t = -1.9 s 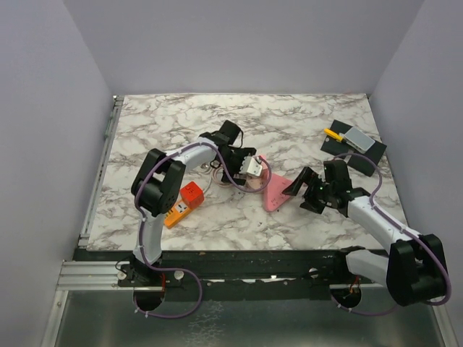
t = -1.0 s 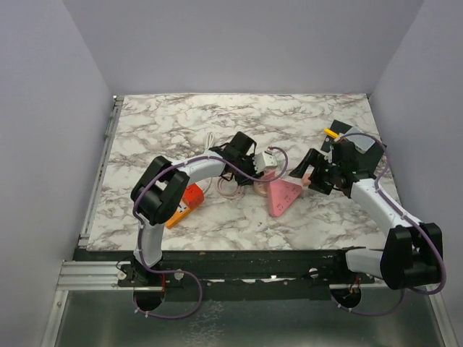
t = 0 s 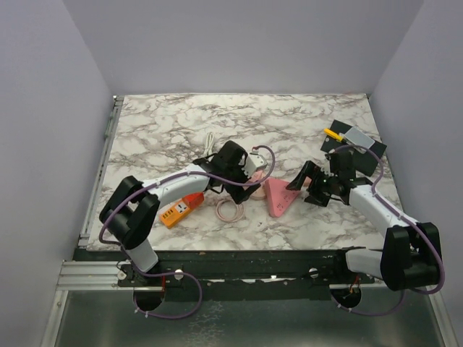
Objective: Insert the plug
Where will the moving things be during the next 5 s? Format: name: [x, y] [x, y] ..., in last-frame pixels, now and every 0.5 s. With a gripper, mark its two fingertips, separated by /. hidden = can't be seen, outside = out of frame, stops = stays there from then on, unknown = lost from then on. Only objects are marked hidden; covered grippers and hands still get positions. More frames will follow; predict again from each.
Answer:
pink triangular power strip: [279, 195] [279, 195] [279, 195] [279, 195] [279, 197] [279, 197] [279, 197] [278, 196] [276, 191] [274, 188] [273, 187]
pink cube socket with round base: [255, 186] [254, 184] [254, 183] [254, 182] [253, 184] [253, 184] [253, 184] [252, 184] [249, 183] stops
robot's left gripper: [235, 179]/[247, 198] [245, 151]/[252, 176] [271, 146]/[275, 168] [276, 160]/[279, 170] [272, 173]/[273, 178] [275, 168]/[278, 177] [274, 172]/[276, 180] [270, 172]/[272, 182] [266, 171]/[268, 183] [261, 168]/[263, 178] [259, 172]/[261, 180]
robot's right gripper: [288, 187]/[305, 199] [287, 188]/[304, 200] [287, 194]/[303, 207] [286, 195]/[301, 208] [285, 192]/[299, 206] [282, 190]/[294, 205] [282, 190]/[291, 205] [282, 191]/[291, 205] [282, 191]/[290, 205] [280, 188]/[286, 200] [277, 177]/[284, 188]

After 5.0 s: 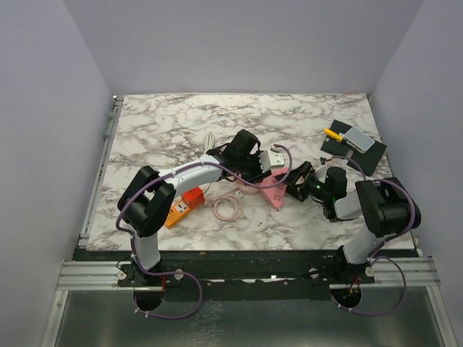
robot's left gripper: [259, 172]/[261, 180] [257, 173]/[259, 181] [255, 165]/[259, 179] [248, 158]/[253, 174] [254, 160]/[257, 175] [259, 168]/[259, 173] [258, 171]/[258, 172] [260, 175]/[260, 176] [259, 177]/[259, 178] stops
robot's right gripper: [277, 177]/[284, 188] [273, 179]/[277, 187] [274, 182]/[275, 185] [274, 181]/[275, 185] [275, 180]/[276, 184] [275, 181]/[277, 186] [276, 182]/[278, 186] [277, 182]/[280, 186] [279, 182]/[282, 186] [274, 178]/[281, 187] [271, 179]/[275, 185]

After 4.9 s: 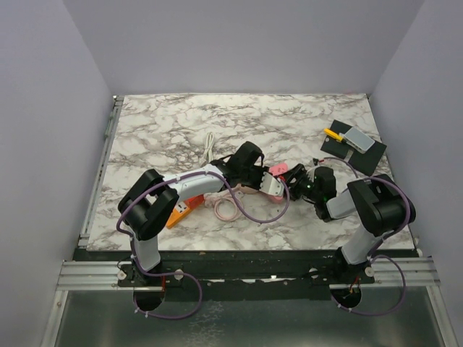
pink triangular power strip: [273, 181] [271, 181] [269, 180] [269, 179] [270, 180] [271, 180] [275, 179] [275, 186] [274, 207] [273, 231] [273, 231]
pink cube socket with round base: [249, 181] [248, 180] [246, 179] [245, 177] [245, 177] [246, 177] [251, 177] [251, 180] [255, 191] [260, 203] [260, 203]
robot's left gripper: [260, 181]/[260, 181] [263, 175]/[261, 184] [248, 166]/[248, 181] [241, 158]/[244, 174] [233, 157]/[242, 178] [236, 160]/[247, 179] [243, 160]/[252, 177] [246, 163]/[252, 180] [252, 176]/[249, 195] [266, 191]/[256, 210] [253, 166]/[249, 190]
robot's right gripper: [271, 179]/[276, 186] [269, 179]/[274, 185] [269, 178]/[274, 184] [268, 178]/[273, 184] [273, 177]/[286, 189] [287, 171]/[304, 183] [301, 166]/[323, 177] [304, 173]/[327, 181] [301, 168]/[322, 174] [298, 173]/[318, 178] [298, 172]/[315, 175]

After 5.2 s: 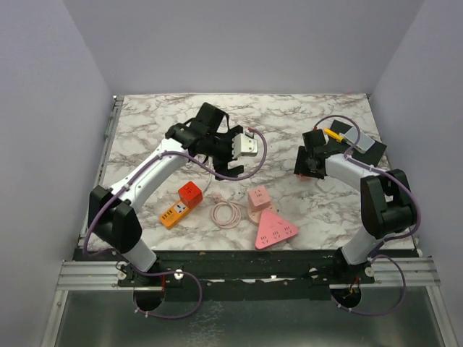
small pink plug: [303, 176] [283, 163] [255, 153] [245, 163] [234, 174] [243, 177] [244, 177] [246, 176] [241, 166] [234, 149] [231, 150]
robot's left gripper: [238, 152]/[239, 178] [234, 152]/[237, 179] [238, 140]/[237, 171] [238, 157]/[233, 178] [236, 169]/[234, 178] [238, 173]/[238, 181] [242, 175]/[243, 182] [245, 174]/[245, 181] [232, 150]/[240, 180] [226, 141]/[236, 172] [234, 147]/[237, 155]
robot's right gripper: [299, 172]/[312, 174] [286, 158]/[295, 160] [249, 158]/[252, 157] [237, 175]/[238, 172] [235, 176]/[236, 172] [247, 169]/[252, 149] [247, 182]/[250, 161] [246, 180]/[246, 177] [245, 167]/[247, 163] [233, 150]/[236, 147] [228, 153]/[231, 151]

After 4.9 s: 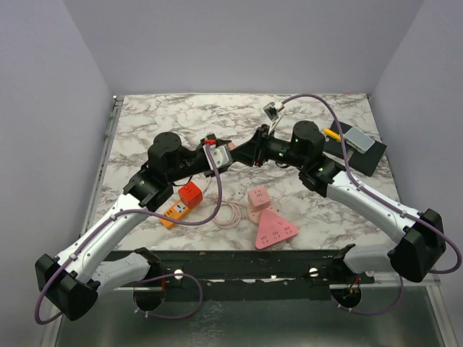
pink triangular power strip: [273, 231] [273, 231] [273, 231] [273, 231] [273, 231] [273, 231] [275, 221] stops
pink cube socket with round base: [260, 203] [260, 203] [260, 203] [260, 203] [260, 203] [260, 203] [270, 194] [274, 190] stops
small pink plug: [231, 148] [231, 157] [244, 154] [256, 150] [282, 137] [288, 143] [293, 139] [287, 144] [274, 156] [272, 171] [273, 179]
coiled pink cable: [226, 214] [226, 214] [226, 214] [226, 214] [226, 214] [226, 214] [239, 195] [243, 188] stops
robot's left gripper: [231, 142]/[237, 157] [233, 149]/[236, 161] [233, 149]/[237, 169] [231, 169]/[238, 197] [252, 190]/[254, 216] [262, 184]/[264, 205] [276, 180]/[275, 194] [275, 175]/[269, 199] [223, 159]/[232, 187] [203, 169]/[215, 192] [201, 170]/[214, 194]
robot's right gripper: [228, 154]/[230, 152] [227, 151]/[233, 147] [227, 160]/[228, 159] [256, 154]/[260, 148] [284, 141]/[287, 135] [291, 145]/[294, 139] [296, 141]/[299, 135] [298, 141]/[301, 135] [279, 153]/[280, 147] [273, 173]/[273, 167] [276, 180]/[276, 174]

